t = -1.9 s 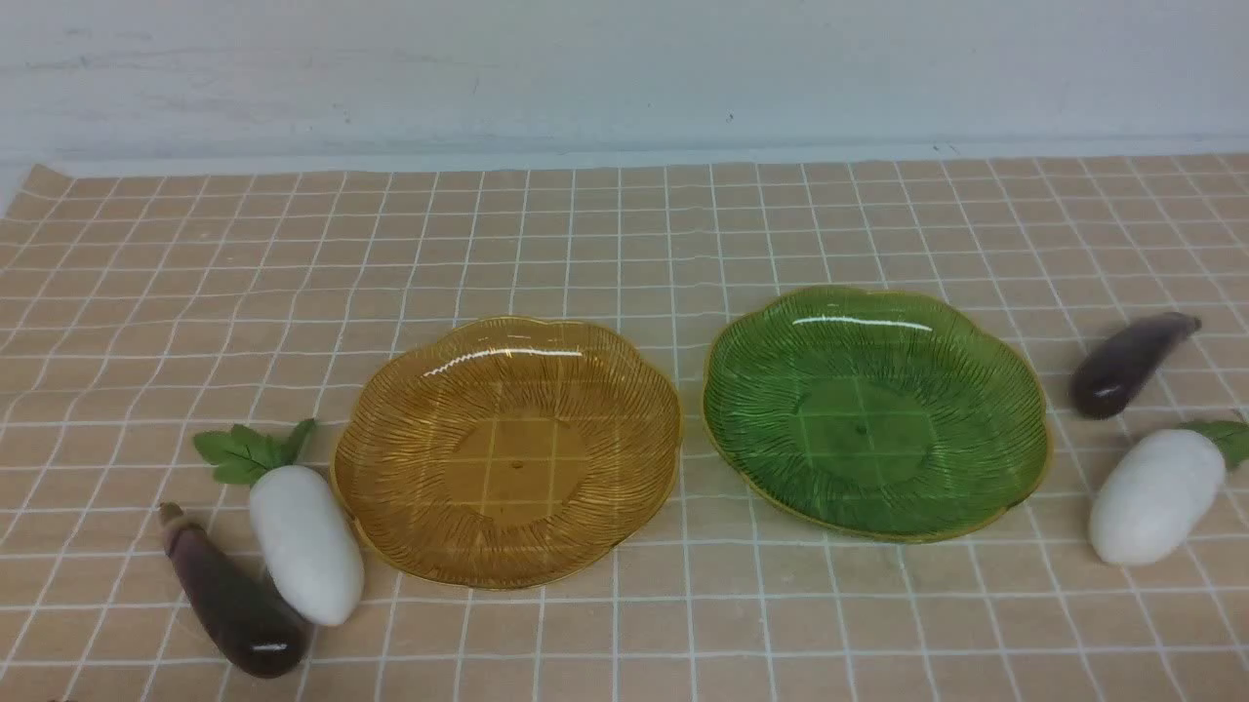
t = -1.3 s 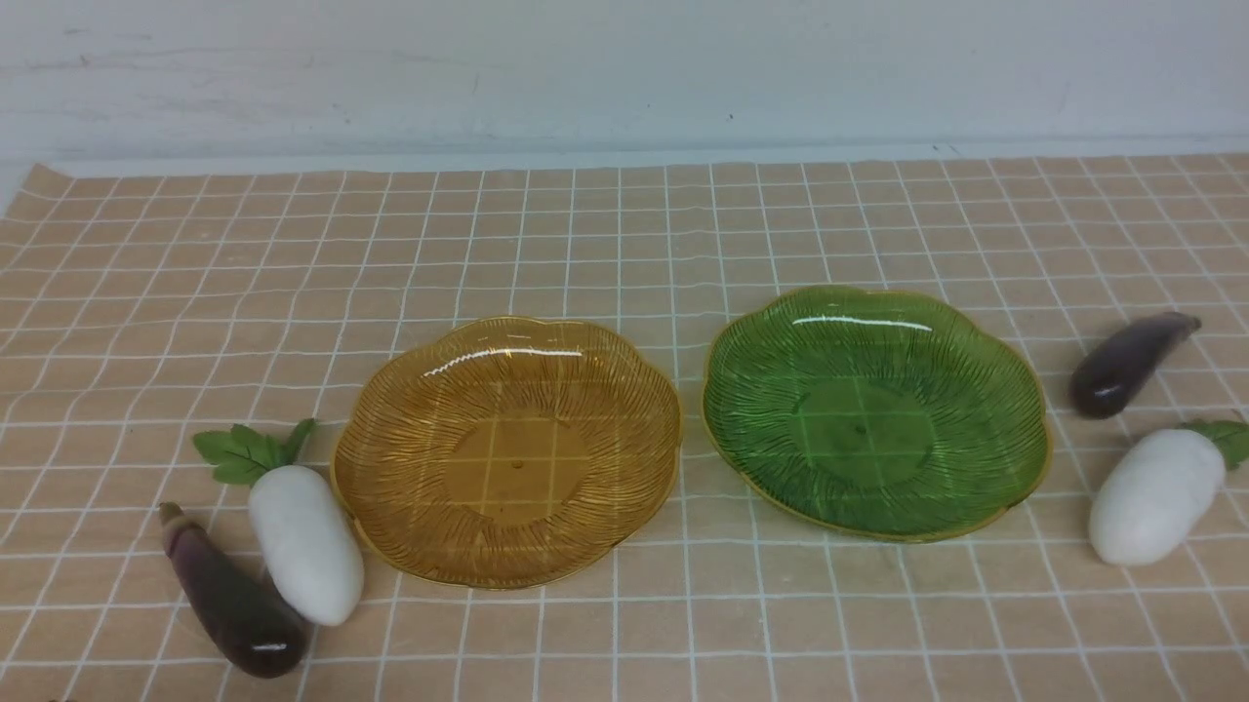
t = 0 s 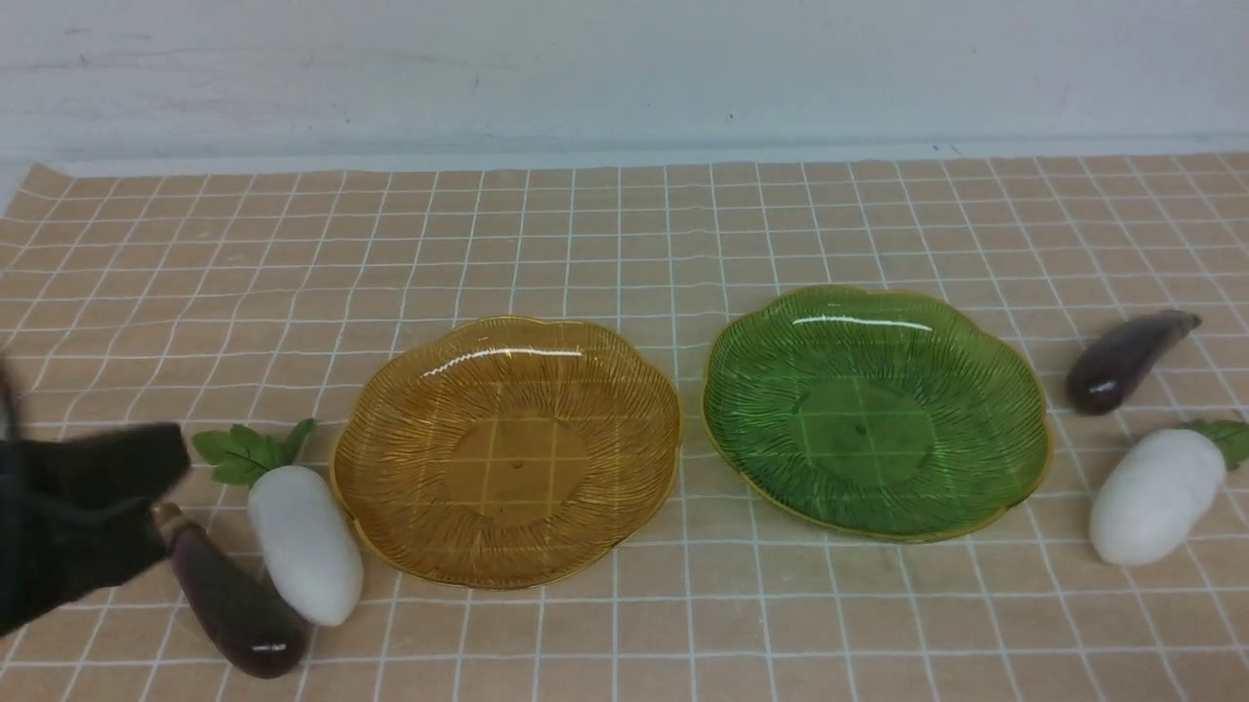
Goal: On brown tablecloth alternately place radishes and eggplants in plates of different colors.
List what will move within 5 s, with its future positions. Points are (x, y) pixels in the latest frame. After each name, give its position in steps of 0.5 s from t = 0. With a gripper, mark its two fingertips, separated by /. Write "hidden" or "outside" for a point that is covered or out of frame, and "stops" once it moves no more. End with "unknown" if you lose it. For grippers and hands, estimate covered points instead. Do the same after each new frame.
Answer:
dark purple eggplant: (234, 599) (234, 599) (234, 599) (201, 625) (198, 481) (334, 443) (455, 447) (426, 453) stops
purple eggplant: (1126, 361) (1126, 361) (1126, 361) (1126, 361) (1126, 361) (1126, 361) (1126, 361) (1126, 362) (963, 238) (726, 315) (539, 451)
robot's left gripper: (198, 527)/(198, 527) (154, 536)/(158, 534) (146, 581)/(212, 533) (159, 588)/(204, 557) (229, 333)/(257, 327) (484, 356)/(524, 354) (443, 330)/(462, 332) (307, 263)/(307, 263) (206, 430)/(207, 430) (227, 436)/(245, 431) (228, 488)/(313, 453)
robot's right gripper: outside outside outside outside outside outside (1084, 336)/(1168, 362) (1048, 242)/(1097, 259) (587, 373)/(637, 372) (541, 396)/(624, 390) (623, 184)/(703, 167)

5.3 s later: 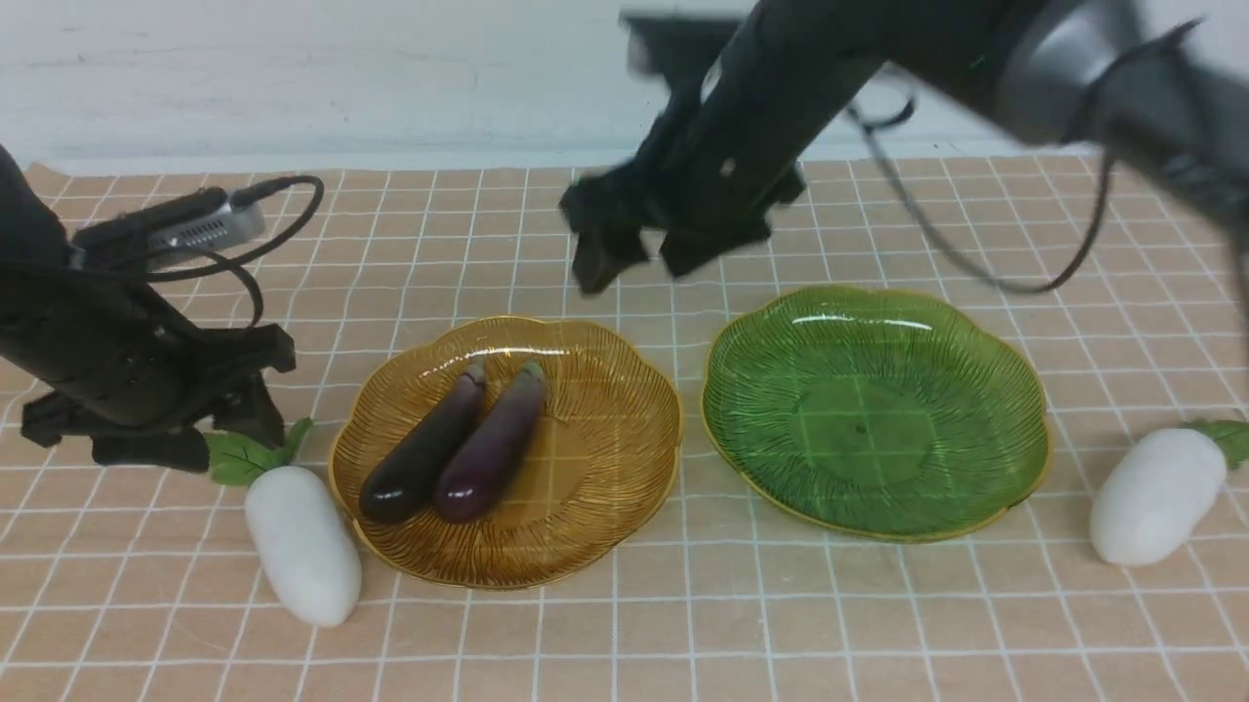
white radish with green leaves: (295, 525) (295, 525) (302, 470) (314, 378) (326, 287) (494, 327) (661, 368) (817, 406) (812, 411) stops
white radish with green leaves: (1165, 489) (1165, 489) (1165, 489) (1165, 489) (1165, 489) (1165, 489) (1165, 489) (1165, 489) (1169, 489) (1075, 341) (950, 392)
robot's left gripper: (240, 495)/(323, 459) (247, 496)/(326, 460) (255, 527)/(312, 503) (200, 327)/(258, 310) (766, 271)/(820, 270) (805, 340)/(864, 341) (756, 302)/(831, 301) (707, 255)/(714, 257) (634, 200)/(634, 200) (650, 133)/(650, 133) (516, 108)/(516, 108)
robot's right gripper: (715, 52)/(805, 26) (753, 20)/outside (765, 17)/outside outside outside (1176, 403)/outside (1146, 451)/(1240, 480) (1136, 462)/(1222, 486) (935, 326)/(1007, 346) (920, 324)/(1006, 332) (1222, 194)/(1227, 193)

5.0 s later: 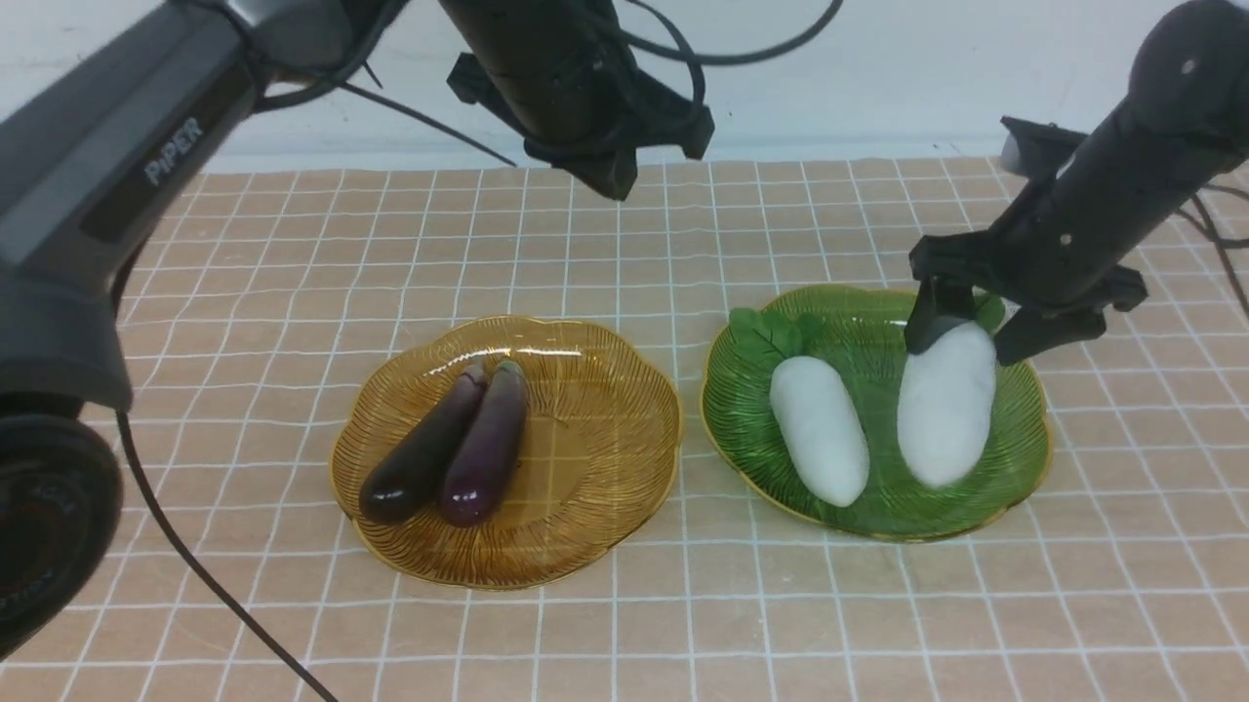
white radish with green leaves: (950, 392) (928, 424) stops
robot's left gripper: (516, 108)/(516, 108) (346, 281)/(346, 281) (297, 374)/(297, 374) (74, 443)/(74, 443) (47, 467)/(47, 467) (48, 619)/(48, 619) outside stops
robot's right gripper: (1222, 194)/(1227, 193) outside outside outside outside outside outside outside outside outside outside

